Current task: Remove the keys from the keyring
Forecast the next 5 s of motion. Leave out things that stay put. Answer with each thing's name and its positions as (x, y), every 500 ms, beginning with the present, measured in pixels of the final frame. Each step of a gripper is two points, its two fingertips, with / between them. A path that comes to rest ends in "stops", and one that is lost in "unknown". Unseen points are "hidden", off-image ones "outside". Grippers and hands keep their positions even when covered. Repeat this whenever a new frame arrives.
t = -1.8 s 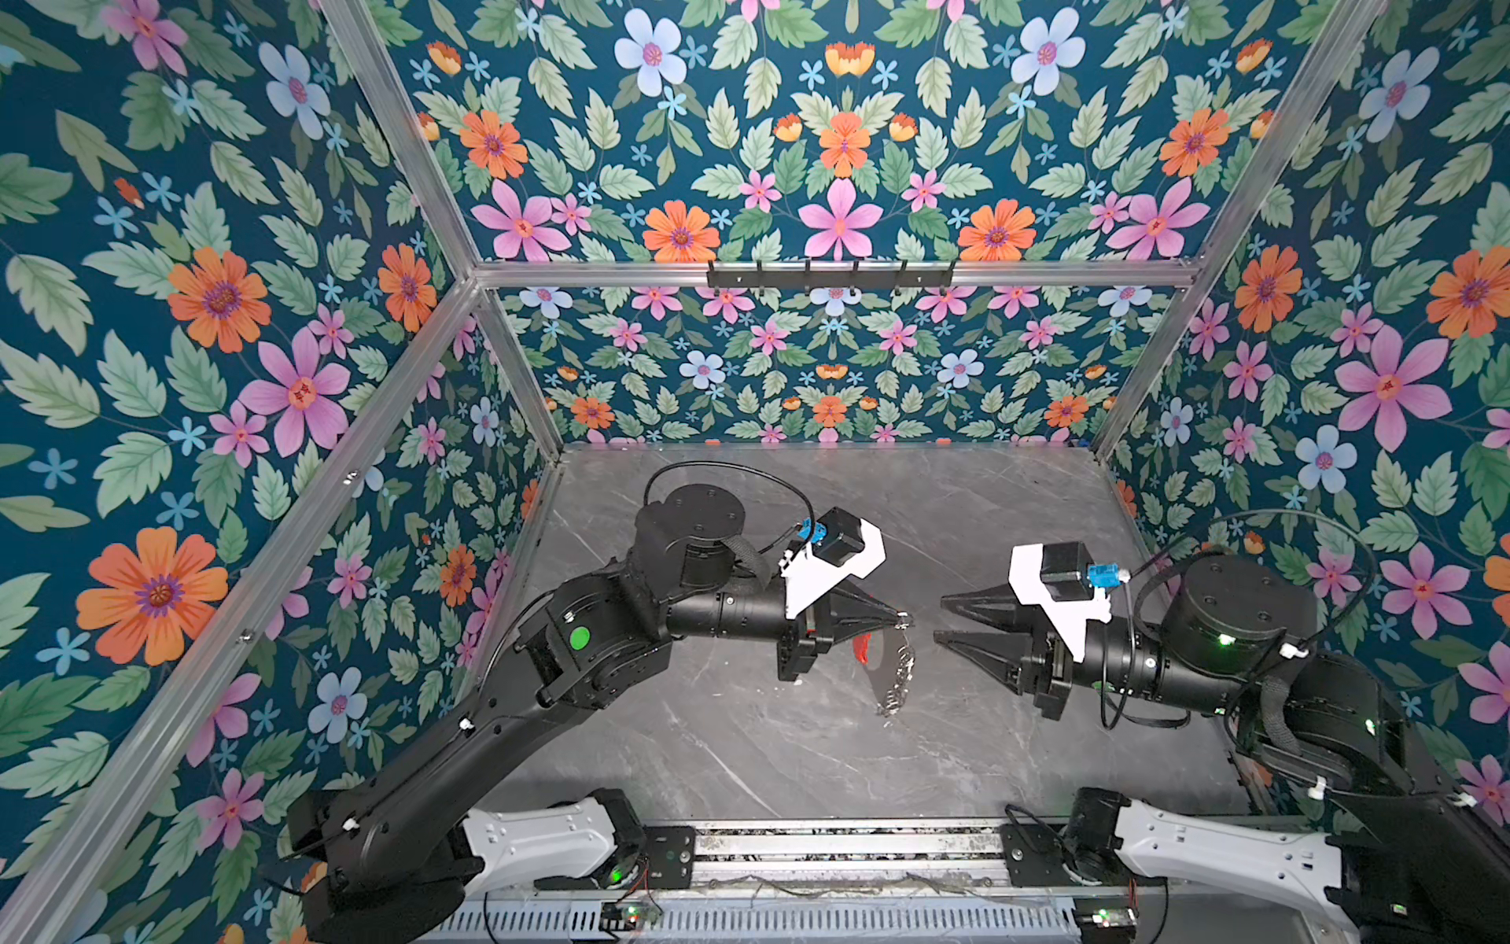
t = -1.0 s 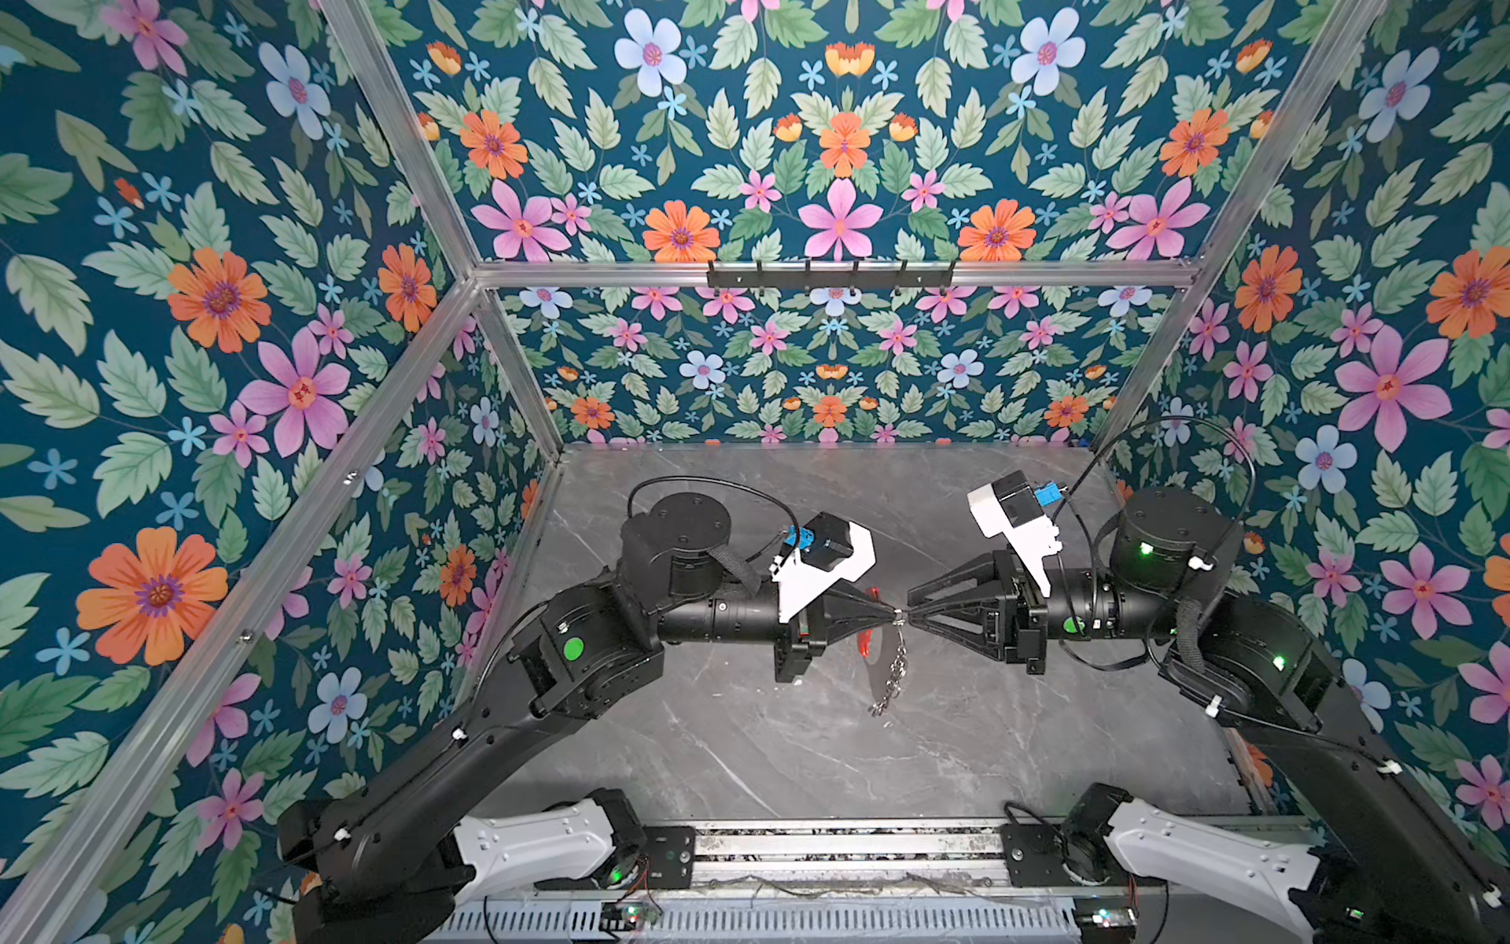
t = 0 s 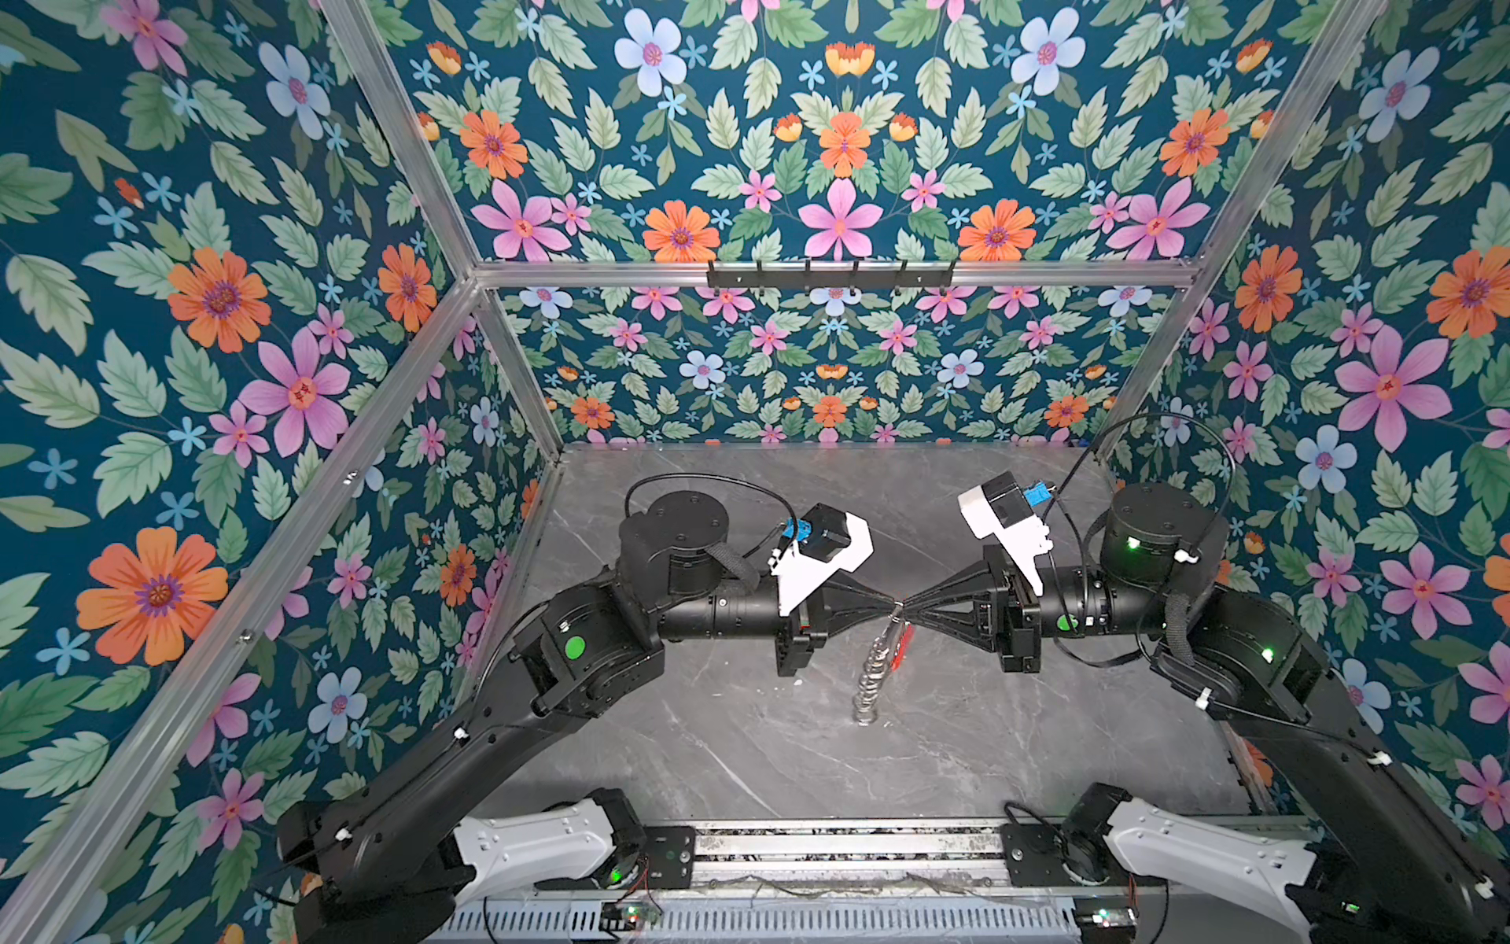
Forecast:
robot's left gripper: (895, 607)/(895, 607) (894, 595)/(899, 618) (899, 609)/(904, 640) (909, 622)/(910, 631) (911, 624)/(912, 627) (896, 630)/(896, 630) (892, 611)/(892, 611) (895, 608)/(895, 608) stops

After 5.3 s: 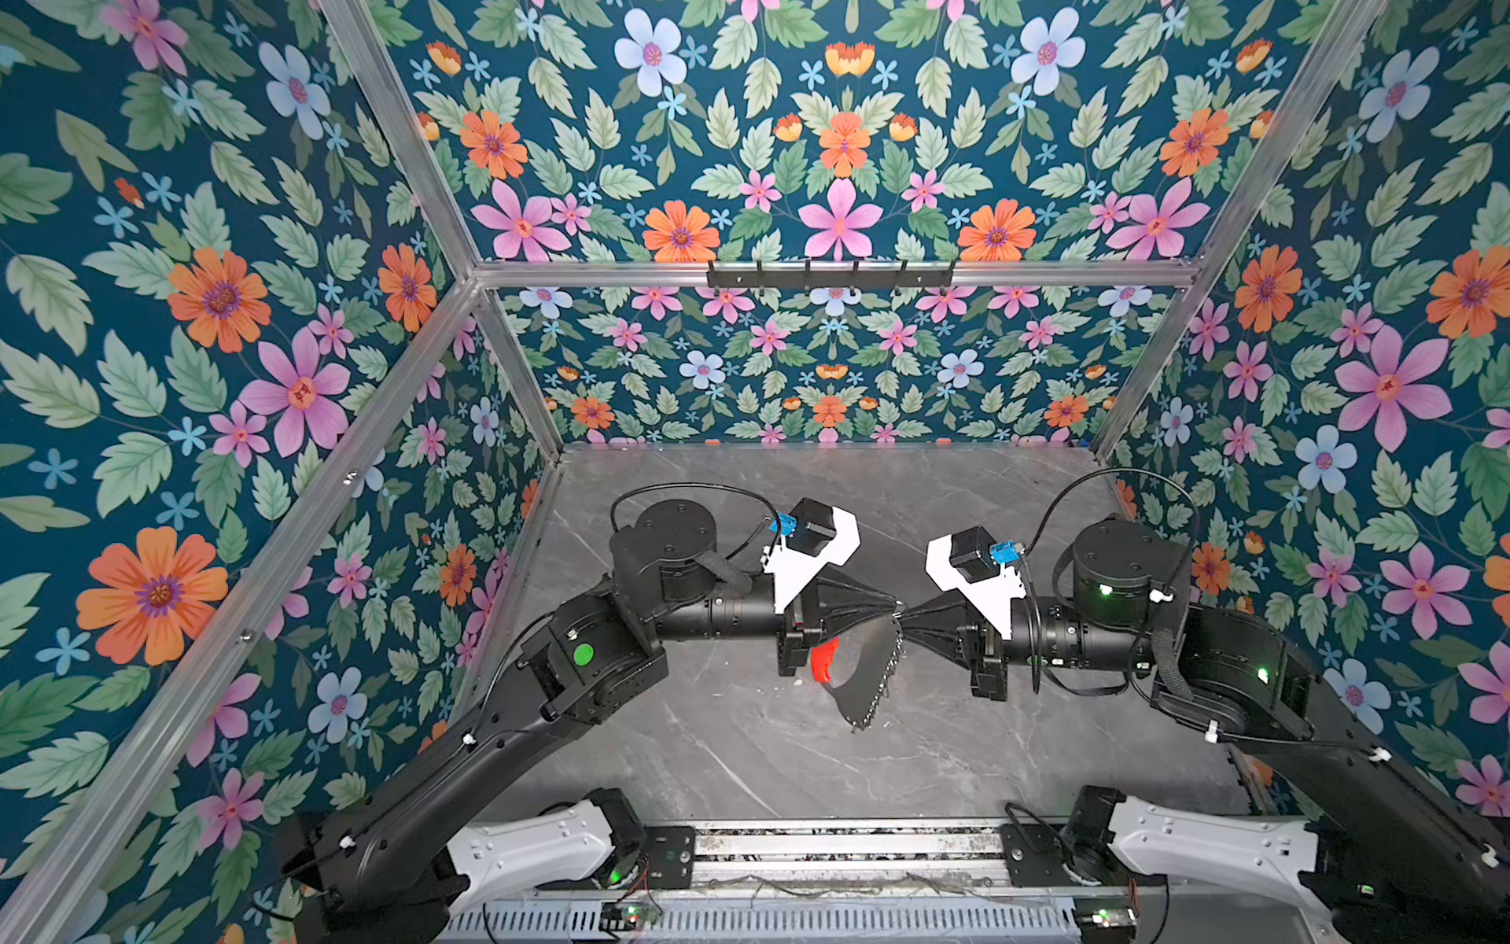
metal keyring holder with red handle: (856, 666) (874, 662) (879, 658) (878, 654) (889, 653) (893, 644) (901, 665) stops
small silver key: (894, 607) (889, 610) (884, 614) (882, 612) (888, 610) (903, 611) (913, 619) (918, 626) (914, 626) (910, 623) (898, 616)
robot's left gripper: (894, 601)/(894, 601) (890, 606)/(890, 606) (885, 616)/(885, 616) (882, 611)/(882, 611) (886, 606)/(886, 606) (881, 584)/(886, 608) (898, 595)/(903, 625) (911, 601)/(914, 627) (913, 619)/(914, 629) (913, 622)/(913, 623) (901, 617)/(901, 617)
robot's right gripper: (888, 627)/(888, 626) (920, 643)/(924, 614) (898, 617)/(898, 599) (890, 619)/(890, 605) (892, 614)/(892, 613) (915, 607)/(915, 607) (923, 621)/(923, 620) (921, 628)/(921, 627) (920, 623)/(920, 623) (916, 621)/(917, 620) (912, 621)/(914, 600)

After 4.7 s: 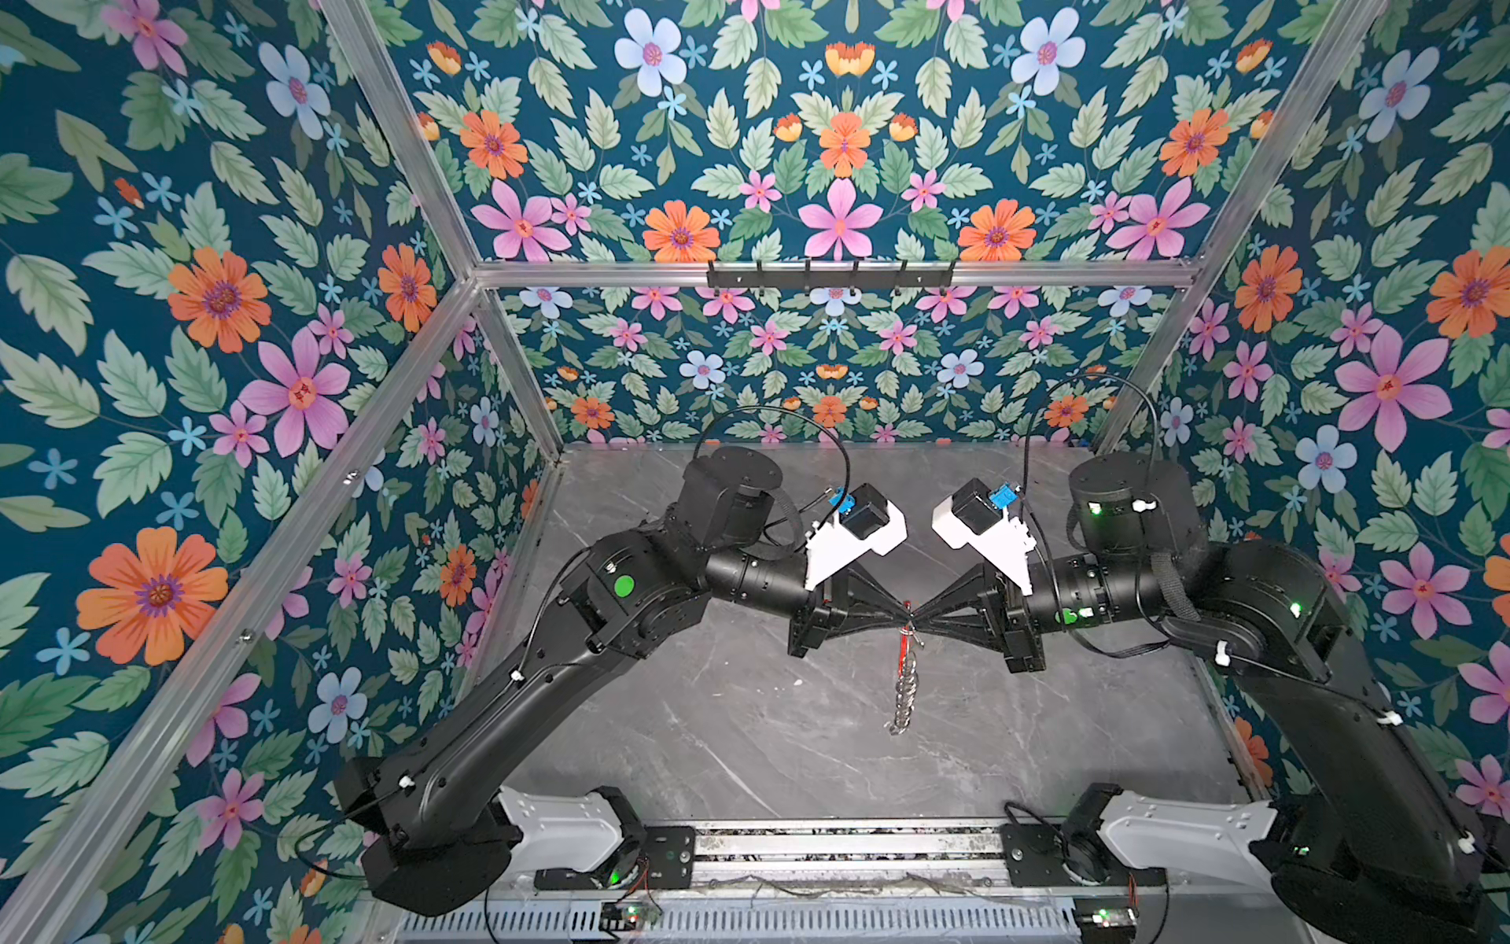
metal keyring holder with red handle: (906, 670) (890, 658) (880, 650) (871, 642) (871, 656) (846, 668) (859, 655) (870, 658) (873, 668) stops
small silver key: (908, 621) (892, 614) (885, 605) (878, 597) (880, 595) (882, 595) (881, 599) (879, 604) (883, 614) stops
robot's left gripper: (911, 622)/(911, 622) (891, 613)/(891, 613) (880, 600)/(880, 600) (880, 596)/(880, 596) (880, 593)/(880, 593) (881, 591)/(881, 591) (880, 594)/(880, 594) (876, 595)/(876, 595) (884, 615)/(884, 615) stops
robot's right gripper: (914, 620)/(914, 620) (919, 622)/(922, 597) (913, 626)/(914, 593) (889, 626)/(891, 599) (886, 608)/(886, 608) (877, 614)/(877, 613) (875, 629)/(875, 628) (911, 650)/(913, 620) (899, 633)/(901, 603) (892, 630)/(892, 611) (891, 620)/(891, 619)

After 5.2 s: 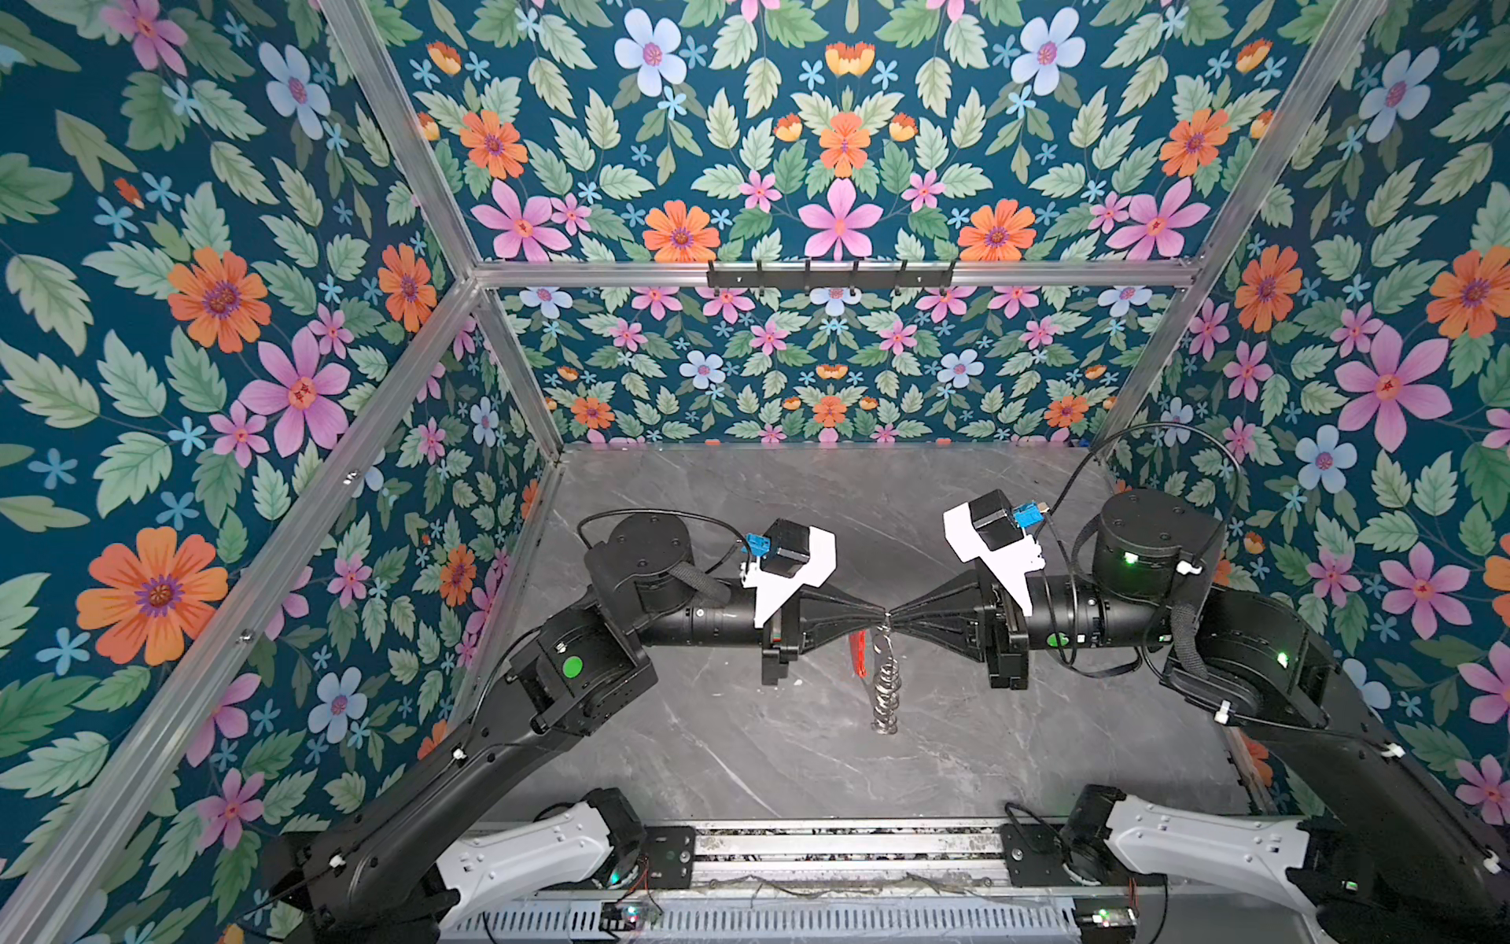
small silver key: (885, 616) (893, 613) (897, 616) (897, 616) (895, 618) (888, 621) (885, 616) (885, 614) (886, 612) (887, 611) (835, 717)
robot's right gripper: (892, 618)/(892, 617) (904, 609)/(905, 608) (904, 616)/(904, 616) (906, 613)/(906, 612) (904, 612)/(904, 612) (912, 616)/(919, 596) (905, 637)/(912, 609) (898, 639)/(906, 608) (888, 630)/(898, 599) (891, 619)/(895, 610) (888, 615)/(889, 613)

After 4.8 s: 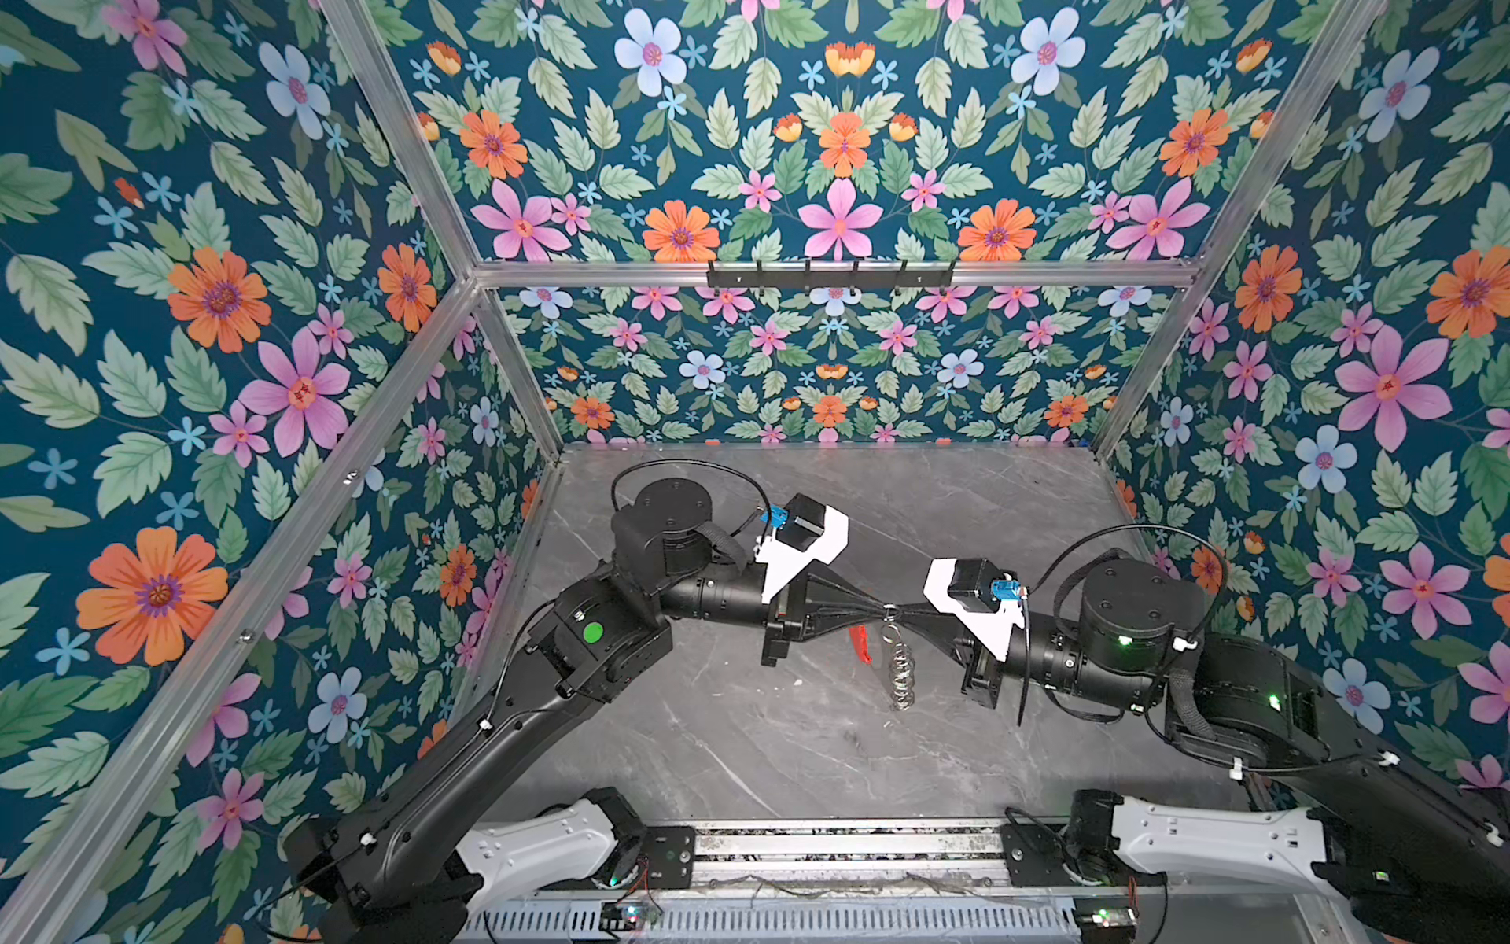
metal keyring holder with red handle: (885, 654) (871, 654) (838, 628) (819, 611) (802, 654) (780, 661) (757, 669) stops
small silver key: (887, 611) (776, 838) (776, 838) (776, 838) (776, 838) (776, 838) (776, 838) hidden hidden hidden hidden
robot's left gripper: (886, 610)/(886, 610) (879, 598)/(879, 598) (847, 587)/(847, 587) (806, 583)/(806, 583) (780, 620)/(780, 620) (732, 605)/(732, 605) (705, 601)/(731, 589) (639, 556)/(689, 535) (622, 565)/(675, 545) stops
robot's right gripper: (891, 614)/(892, 613) (889, 613)/(892, 607) (925, 627)/(940, 604) (872, 692)/(883, 676) (857, 721)/(867, 708) (825, 763)/(835, 748) (776, 828)/(783, 804) (772, 864)/(775, 838) (770, 854)/(772, 828) (770, 858)/(770, 834) (764, 847)/(764, 846)

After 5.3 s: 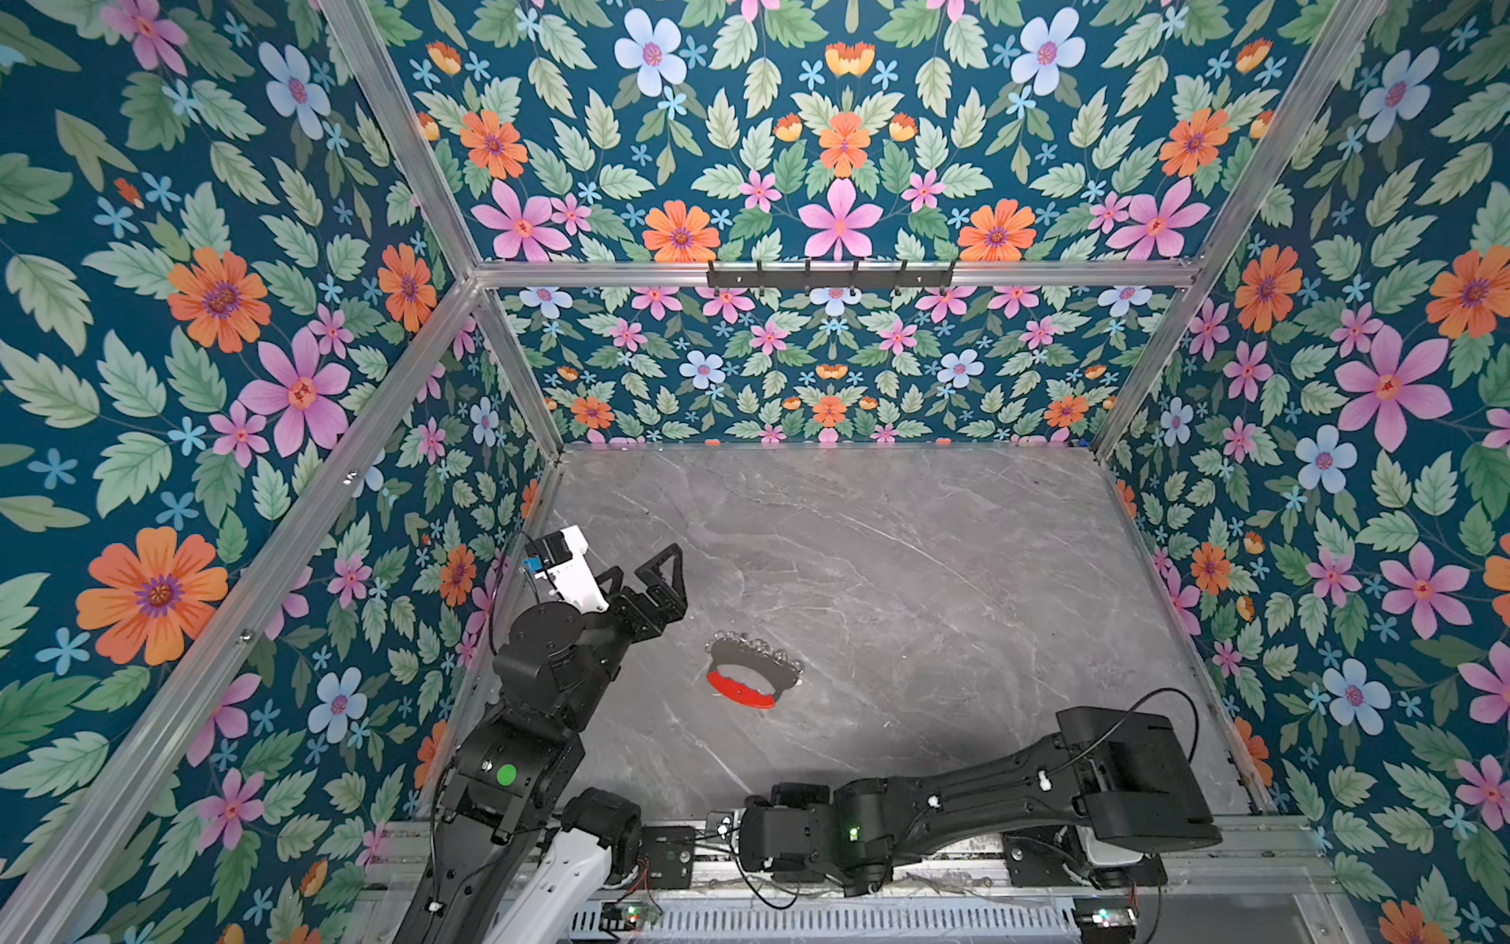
robot's left gripper: (623, 568)/(678, 549) (627, 576)/(682, 558) (635, 581)/(688, 561) (621, 557)/(678, 535) (587, 537)/(645, 518) (573, 588)/(627, 571) stops
robot's right gripper: (775, 821)/(775, 820) (824, 737)/(824, 736) (877, 700)/(888, 695) (895, 636)/(958, 620) (978, 583)/(1040, 597) (981, 577)/(1043, 592) (996, 562)/(1060, 574) (1036, 570)/(1098, 585) (1014, 581)/(1071, 591) stops

